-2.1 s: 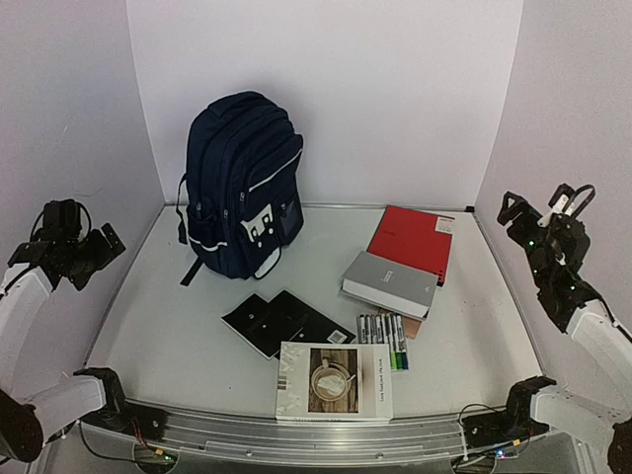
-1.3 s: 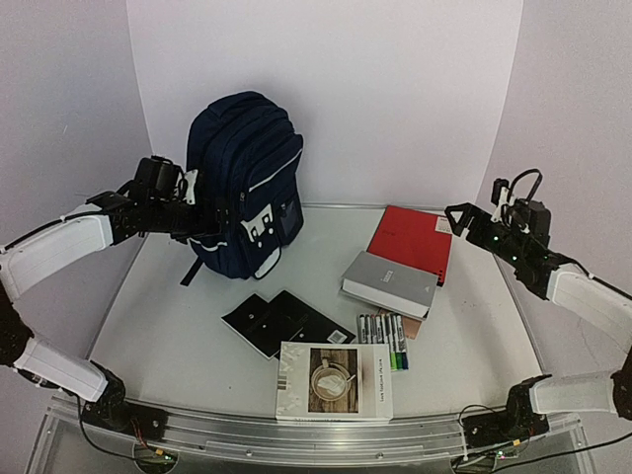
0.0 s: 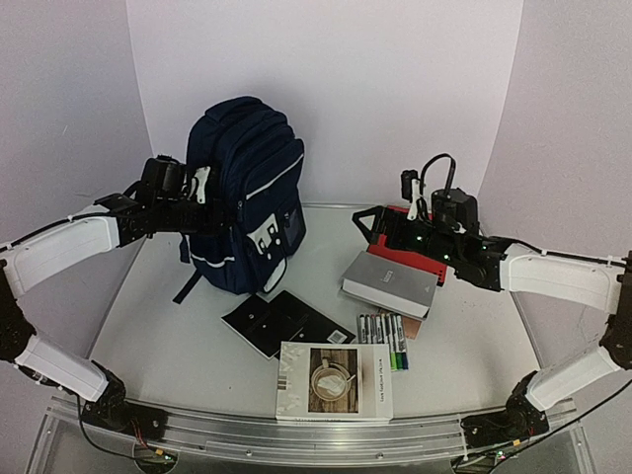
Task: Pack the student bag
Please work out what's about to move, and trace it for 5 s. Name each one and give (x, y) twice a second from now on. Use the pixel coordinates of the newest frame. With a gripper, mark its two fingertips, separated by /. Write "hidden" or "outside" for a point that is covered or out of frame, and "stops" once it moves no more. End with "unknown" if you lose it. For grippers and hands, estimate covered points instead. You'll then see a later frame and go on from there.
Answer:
robot's left gripper: (234, 220)/(237, 220) (201, 213)/(223, 208) (185, 228)/(200, 223) (198, 226)/(209, 222) (206, 232)/(212, 230) (211, 224)/(212, 224) (220, 156)/(221, 155) (230, 143)/(231, 142) (207, 163)/(220, 154) (182, 160)/(204, 151) (188, 170)/(209, 167)
robot's right gripper: (355, 217)/(386, 223) (281, 207)/(314, 212) (249, 204)/(275, 207) (246, 209)/(263, 210) (251, 208)/(256, 209) (252, 211)/(256, 211) (253, 217)/(257, 216) (256, 219)/(265, 217) (268, 177)/(294, 172) (250, 162)/(275, 157) (238, 186)/(262, 165)

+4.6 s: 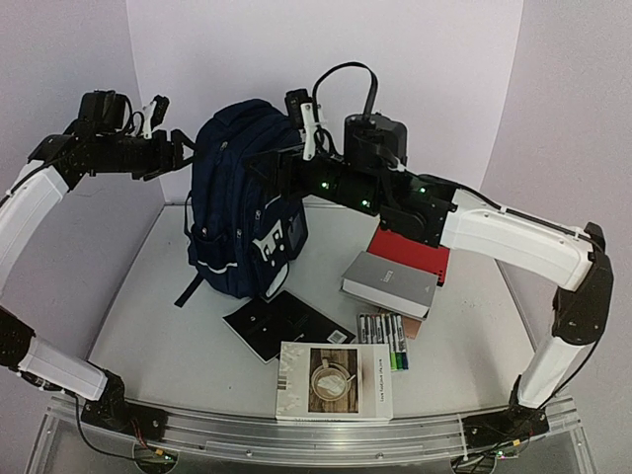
robot's left gripper: (180, 162)/(203, 154) (190, 167)/(209, 164) (212, 168)/(212, 168) (216, 171)/(216, 171) (210, 168)/(210, 168) (210, 168)/(210, 168) (210, 170)/(210, 170) (209, 172)/(209, 171) (209, 173)/(209, 173) (195, 171)/(195, 171) (189, 169)/(189, 169)
robot's right gripper: (245, 162)/(271, 155) (238, 188)/(261, 166) (239, 180)/(256, 154) (226, 180)/(240, 153) (234, 178)/(250, 151) (236, 172)/(251, 148) (229, 171)/(241, 152) (224, 176)/(231, 155) (224, 169)/(225, 168) (216, 166)/(217, 165) (230, 157)/(232, 157)

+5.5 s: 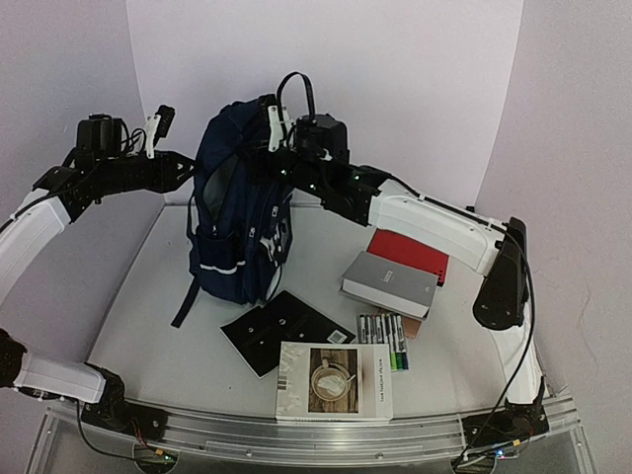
navy blue backpack: (243, 201) (257, 196) (253, 200) (257, 200) (254, 204) (252, 207) (250, 208) stops
small black envelope: (260, 340) (260, 340) (260, 340) (260, 340) (260, 340) (260, 340) (260, 340) (260, 340) (259, 341) (258, 342) (252, 350)
robot's left gripper: (190, 166)/(200, 167) (241, 157)/(249, 157) (245, 162)/(258, 162) (247, 163)/(257, 164) (249, 188)/(249, 188) (242, 203)/(242, 203) (231, 200)/(242, 201) (235, 189)/(243, 189) (238, 187)/(238, 187) (241, 196)/(241, 196) (241, 210)/(242, 210)
robot's right gripper: (241, 148)/(242, 148) (259, 127)/(260, 127) (254, 137)/(255, 137) (255, 139)/(256, 139) (257, 154)/(260, 153) (265, 108)/(277, 107) (248, 139)/(265, 134) (240, 161)/(258, 153) (240, 161)/(255, 152) (242, 169)/(256, 159) (242, 181)/(247, 177)

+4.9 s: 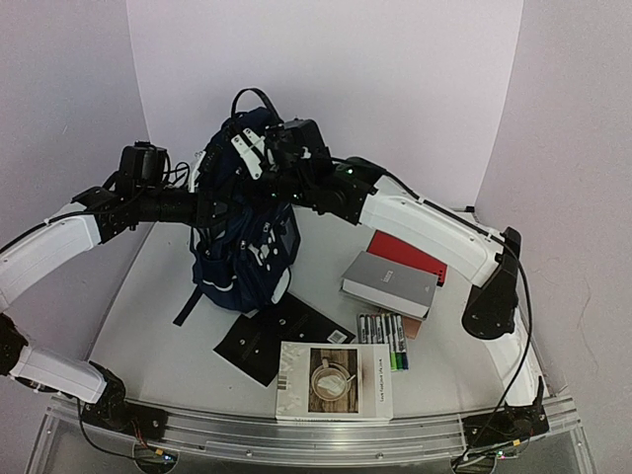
navy blue backpack: (246, 209) (246, 210) (245, 212) (249, 212) (254, 211) (256, 211) (257, 210) (258, 210) (258, 208) (250, 200) (245, 189)
robot's left gripper: (241, 210)/(242, 210) (238, 209)/(238, 209) (218, 207)/(218, 207) (197, 199)/(197, 200) (187, 185)/(198, 187) (254, 153)/(267, 159) (265, 166)/(281, 177) (259, 164)/(260, 165) (234, 159)/(236, 160) (222, 152)/(224, 153) (236, 132)/(237, 132)
robot's right gripper: (241, 182)/(249, 175) (245, 178)/(246, 177) (274, 147)/(275, 146) (314, 138)/(315, 137) (325, 156)/(326, 156) (324, 152)/(325, 152) (324, 151)/(325, 152) (340, 161)/(340, 161) (346, 206)/(347, 206) (362, 218)/(377, 222) (436, 225)/(460, 238)

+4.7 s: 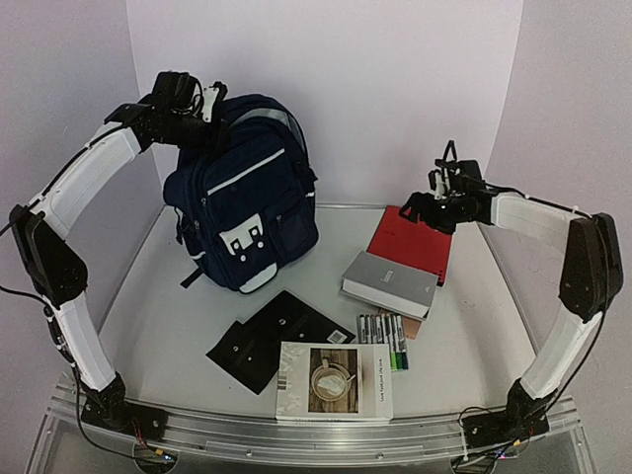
grey hardcover book: (389, 284) (389, 284) (389, 284) (389, 284) (388, 284) (386, 285) (377, 286) (347, 288) (344, 288) stops
robot's left gripper: (227, 141)/(228, 141) (242, 131)/(253, 129) (247, 130)/(269, 126) (217, 132)/(244, 129) (200, 150)/(229, 147) (188, 176)/(218, 169) (185, 182)/(214, 174) (180, 185)/(209, 175) (177, 188)/(205, 177) (169, 194)/(196, 182) (165, 195)/(190, 181)
robot's right gripper: (401, 214)/(426, 223) (443, 237)/(467, 250) (451, 249)/(472, 262) (443, 263)/(456, 271) (438, 263)/(442, 265) (433, 246)/(448, 255) (410, 269)/(425, 275) (384, 273)/(402, 276) (417, 256)/(443, 248) (412, 279)/(435, 264) (418, 279)/(436, 263)

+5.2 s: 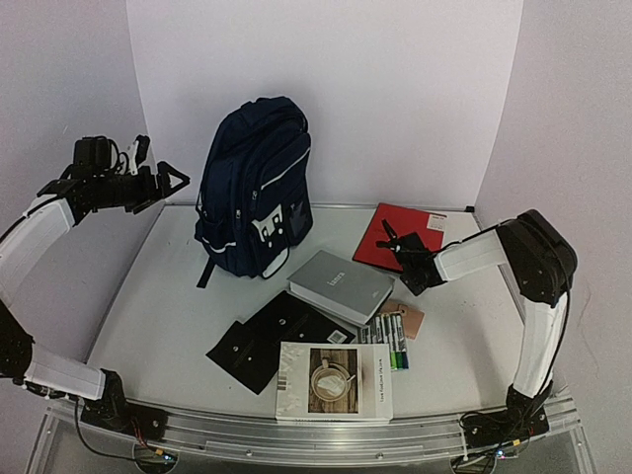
red folder: (400, 240) (400, 231) (401, 215) (411, 213) (421, 250) (425, 263) (425, 263) (425, 263) (425, 263) (428, 264) (433, 267)
robot's left gripper: (164, 194)/(188, 180) (162, 191)/(186, 177) (163, 192)/(185, 177) (204, 200)/(222, 186) (272, 188)/(290, 186) (316, 240)/(341, 234) (309, 243)/(337, 234) (300, 249)/(329, 240) (298, 245)/(326, 235) (293, 237)/(322, 227) (286, 236)/(315, 225)
robot's right gripper: (420, 276)/(435, 262) (422, 271)/(429, 263) (434, 248)/(434, 248) (454, 201)/(454, 201) (448, 157)/(448, 157) (396, 248)/(428, 240) (370, 273)/(402, 257) (360, 257)/(388, 244) (371, 254)/(394, 242) (381, 254)/(385, 250) (388, 248)/(397, 242)

